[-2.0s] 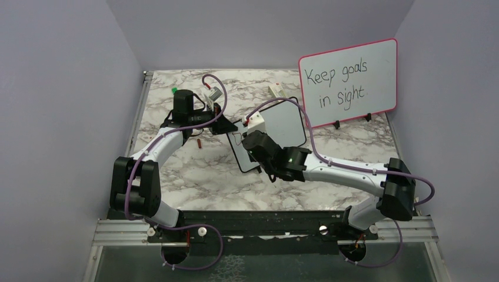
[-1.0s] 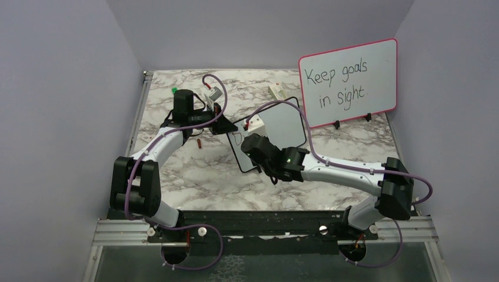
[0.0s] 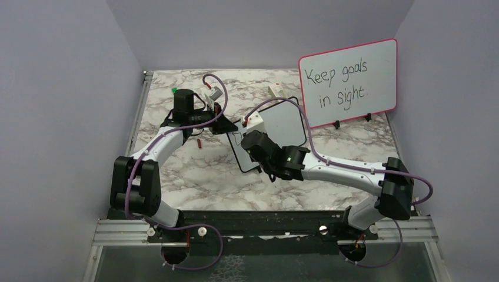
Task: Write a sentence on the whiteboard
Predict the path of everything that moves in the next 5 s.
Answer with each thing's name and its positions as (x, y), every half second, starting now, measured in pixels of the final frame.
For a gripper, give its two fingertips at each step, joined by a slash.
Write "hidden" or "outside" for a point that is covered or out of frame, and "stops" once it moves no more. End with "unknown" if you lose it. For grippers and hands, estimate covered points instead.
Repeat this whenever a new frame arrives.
robot's right gripper: (251, 143)/(253, 142) (252, 140)/(254, 139) (256, 141)/(258, 140) (257, 144)/(259, 143) (258, 143)/(261, 142) (261, 140)/(263, 139) (260, 139)/(263, 138) (258, 139)/(260, 138) (258, 143)/(260, 141) (260, 145)/(262, 144) (265, 144)/(267, 143)

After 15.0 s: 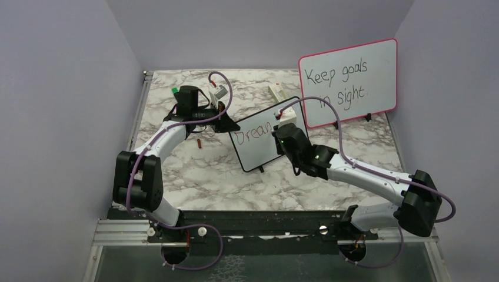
marker pen: (277, 132) (277, 132) (276, 132) (277, 129) (279, 128) (281, 131) (282, 132) (286, 130) (288, 128) stops
robot's right gripper: (277, 137)/(279, 136) (277, 137)/(279, 136) (277, 135)/(279, 134) (277, 131)/(279, 130) (278, 129)/(281, 128) (281, 135)/(284, 134) (282, 137)/(285, 136) (285, 131)/(287, 130) (285, 128)/(288, 127) stops

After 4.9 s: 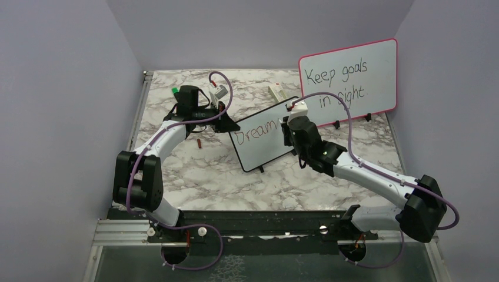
marker pen: (286, 126) (285, 125) (286, 128) (287, 131) (288, 133) (288, 137) (285, 147) (275, 156) (263, 162) (255, 161) (252, 159)
robot's right gripper: (283, 128)/(286, 127) (281, 127)/(284, 127) (282, 131)/(284, 130) (286, 134)/(288, 134) (285, 138)/(287, 138) (283, 138)/(286, 137) (280, 145)/(283, 144) (272, 154)/(274, 153) (263, 162)/(265, 161) (253, 159)/(255, 158) (251, 158)/(253, 156)

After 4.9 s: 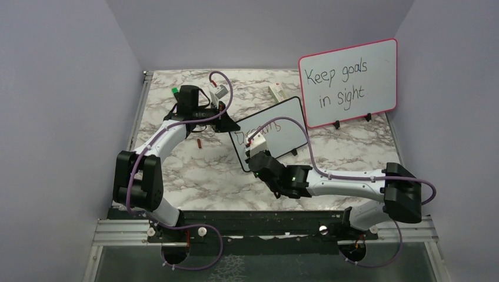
robot's right gripper: (251, 157)/(253, 156) (251, 158)/(253, 157) (254, 165)/(256, 163) (256, 167)/(258, 166) (256, 162)/(258, 161) (257, 161)/(259, 160) (258, 160)/(260, 158) (259, 160)/(261, 159) (259, 162)/(261, 160) stops

